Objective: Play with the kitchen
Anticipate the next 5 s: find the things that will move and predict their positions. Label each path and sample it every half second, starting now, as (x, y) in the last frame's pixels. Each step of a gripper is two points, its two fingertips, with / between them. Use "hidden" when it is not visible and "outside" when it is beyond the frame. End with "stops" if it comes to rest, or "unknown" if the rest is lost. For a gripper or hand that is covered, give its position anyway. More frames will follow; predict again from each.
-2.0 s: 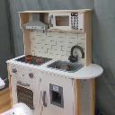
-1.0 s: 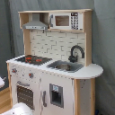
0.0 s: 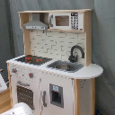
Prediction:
white robot gripper: (9, 82)/(3, 70) (10, 81)/(5, 69) (13, 80)/(8, 68) (14, 78)/(10, 67) (15, 76)/(11, 66) (16, 75)/(12, 66) (17, 74)/(14, 66) (16, 72)/(13, 68) (16, 72)/(13, 68) (16, 72)/(13, 68) (17, 71)/(12, 69)

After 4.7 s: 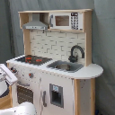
white robot gripper: (17, 72)/(13, 68) (17, 71)/(12, 69) (17, 71)/(12, 69) (18, 72)/(11, 69) (18, 72)/(11, 69) (19, 72)/(10, 69) (14, 74)/(5, 72) (9, 76)/(1, 73) (5, 77)/(0, 75) outside outside

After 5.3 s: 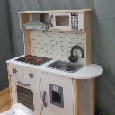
white robot gripper: outside (1, 80)/(0, 79) (1, 82)/(0, 80) (3, 84)/(0, 79) (5, 87)/(0, 79) (6, 88)/(1, 78) (8, 89)/(3, 78) (9, 90)/(5, 78) (12, 91)/(8, 80) (14, 92)/(12, 81) (16, 93)/(15, 82)

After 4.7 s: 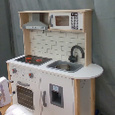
white toy oven door with window: (25, 97) (25, 97) (25, 97) (25, 97) (25, 97) (25, 97) (25, 97) (25, 97) (25, 97) (24, 98) (22, 98)
white robot gripper: (15, 93)/(13, 82) (17, 93)/(16, 82) (19, 93)/(19, 82) (22, 94)/(22, 82) (23, 94)/(23, 82) (24, 93)/(24, 81) (26, 92)/(26, 79) (27, 90)/(27, 80) (27, 88)/(27, 83) (26, 88)/(26, 86) (23, 89)/(23, 87)

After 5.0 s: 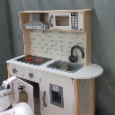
white toy oven door with window: (22, 98) (21, 99) (20, 99) (18, 99) (17, 99) (16, 99) (18, 99) (21, 99) stops
white robot gripper: (23, 89)/(23, 87) (21, 89)/(20, 86) (18, 89)/(18, 86) (16, 89)/(16, 86) (15, 90)/(15, 86) (14, 91)/(14, 85) (13, 94)/(13, 85) (12, 96)/(11, 84) (11, 97)/(10, 84) (10, 98)/(8, 84) (10, 98)/(7, 84)

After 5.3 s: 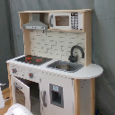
white robot gripper: (9, 98)/(6, 84) (9, 98)/(4, 85) (8, 98)/(3, 85) (7, 98)/(1, 86) (6, 97)/(0, 87) (5, 96)/(0, 87) (5, 96)/(0, 88) (5, 95)/(0, 89) (4, 94)/(0, 89) (3, 93)/(0, 90) (3, 91)/(0, 89)

